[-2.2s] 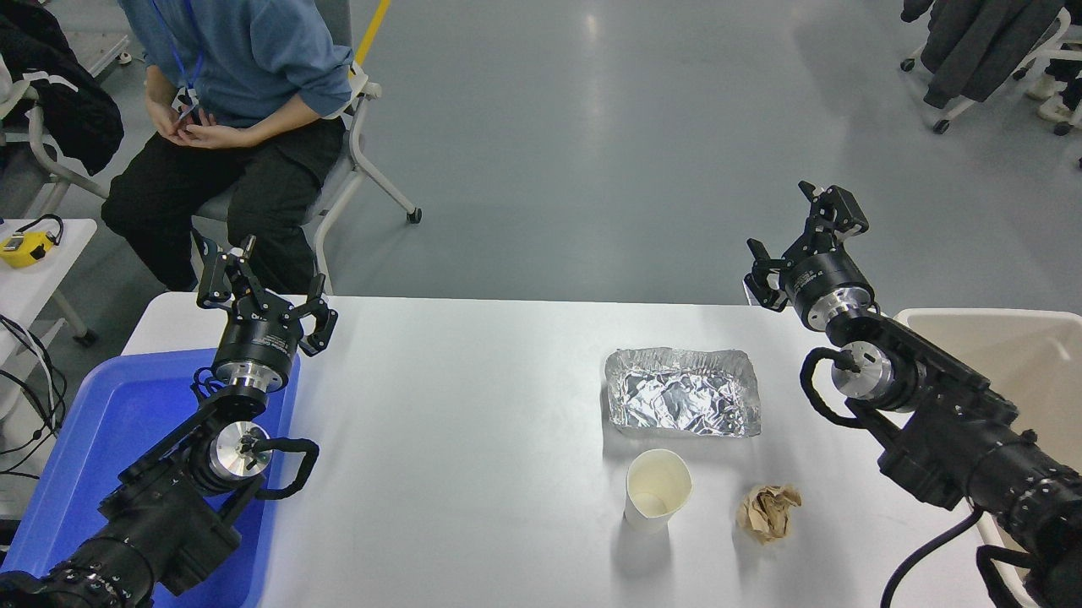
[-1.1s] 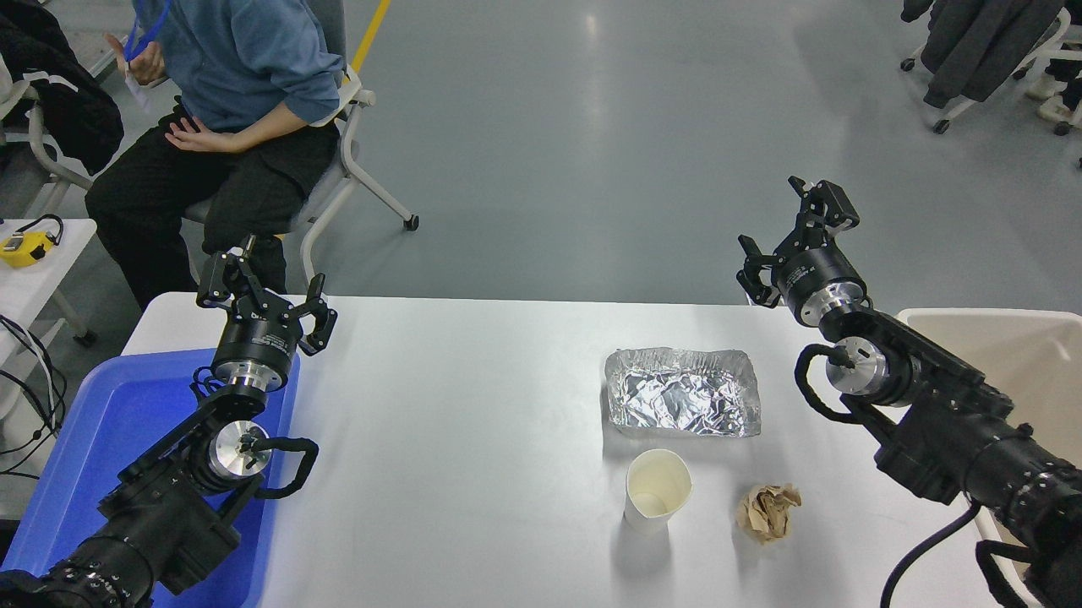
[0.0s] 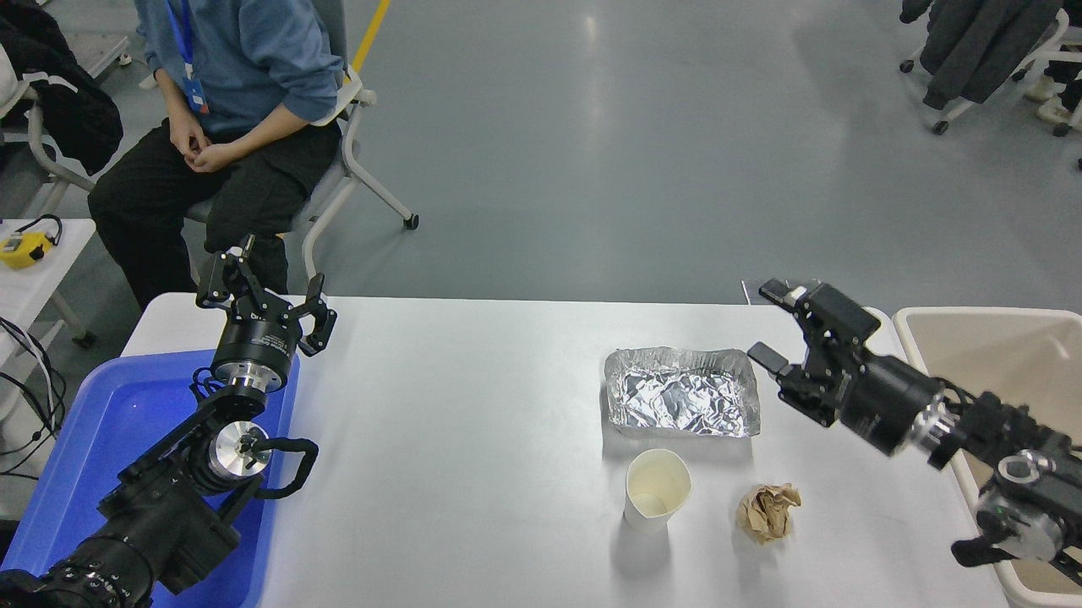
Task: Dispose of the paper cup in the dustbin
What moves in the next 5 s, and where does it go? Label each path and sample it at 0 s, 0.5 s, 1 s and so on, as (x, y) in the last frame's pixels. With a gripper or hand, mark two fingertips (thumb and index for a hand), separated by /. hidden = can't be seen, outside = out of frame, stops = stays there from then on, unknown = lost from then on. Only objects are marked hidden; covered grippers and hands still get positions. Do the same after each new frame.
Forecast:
white paper cup: (658, 488) (658, 488) (658, 488) (658, 488) (658, 488) (656, 488) (652, 488) (643, 485) (646, 463) (706, 372) (826, 258)
robot's right gripper: (766, 277)/(751, 333) (714, 414)/(731, 439) (669, 417)/(691, 434) (651, 424)/(681, 432) (663, 443)/(696, 443) (651, 463)/(680, 462) (635, 475)/(657, 471) (644, 477)/(644, 477) (659, 461)/(659, 461) (718, 373)/(718, 373) (845, 243)/(845, 243)

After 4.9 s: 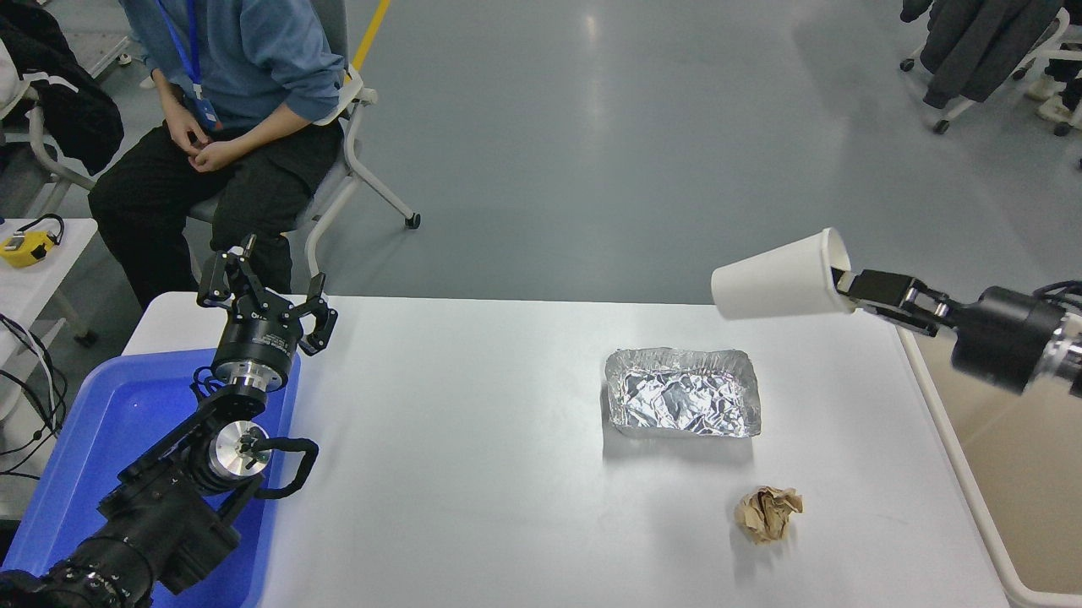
white paper cup: (786, 277) (989, 183) hidden hidden (1066, 418) (1030, 453) (977, 483) hidden hidden hidden hidden
human hand on the left: (203, 137)/(194, 152) (178, 108)/(191, 124) (134, 140)/(127, 155) (145, 153)/(141, 168) (164, 144)/(165, 160) (205, 116)/(209, 129) (270, 76)/(276, 86) outside (279, 91)/(276, 101) stops
human hand on the right: (200, 149)/(188, 160) (201, 145)/(188, 157) (150, 137)/(141, 147) (142, 79)/(120, 88) (123, 36)/(107, 46) (123, 3)/(103, 10) outside outside outside outside outside
second person's hand: outside outside (37, 159)/(49, 171) (37, 197)/(49, 212) (35, 216)/(45, 230) (32, 207)/(42, 221) (25, 176)/(37, 191) (15, 133)/(27, 154) outside outside outside
robot's right gripper: (810, 269)/(810, 269) (1058, 187)/(1058, 187) outside outside outside outside/(1076, 488) outside outside/(1068, 361) (939, 171)/(903, 240) (777, 172)/(767, 242) (733, 196)/(715, 263)

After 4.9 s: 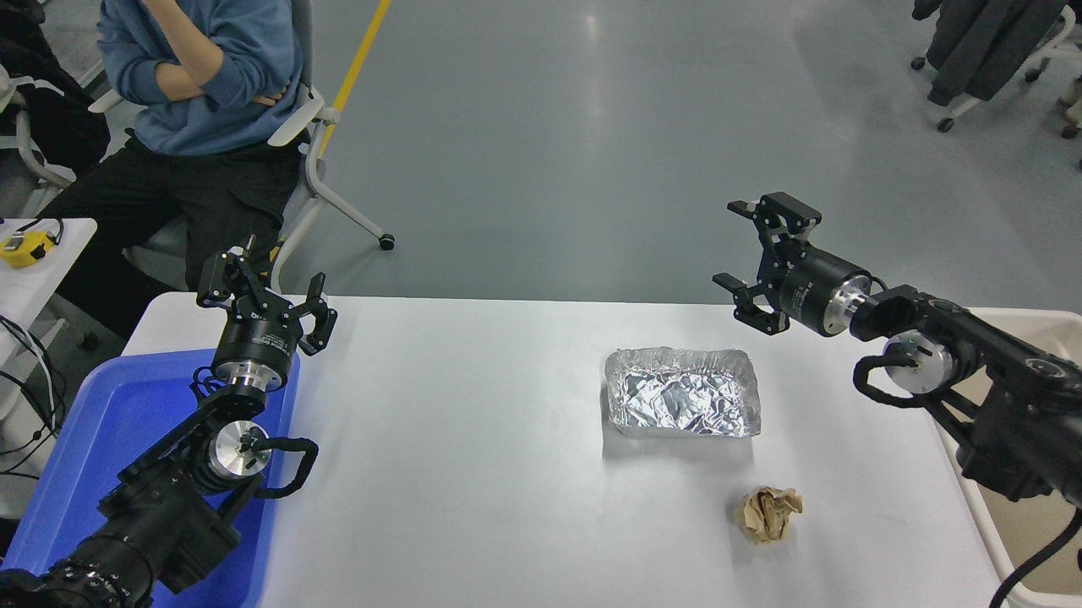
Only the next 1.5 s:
robot's right gripper: (733, 198)/(717, 266) (716, 202)/(693, 265) (715, 222)/(687, 282) (733, 214)/(697, 272)

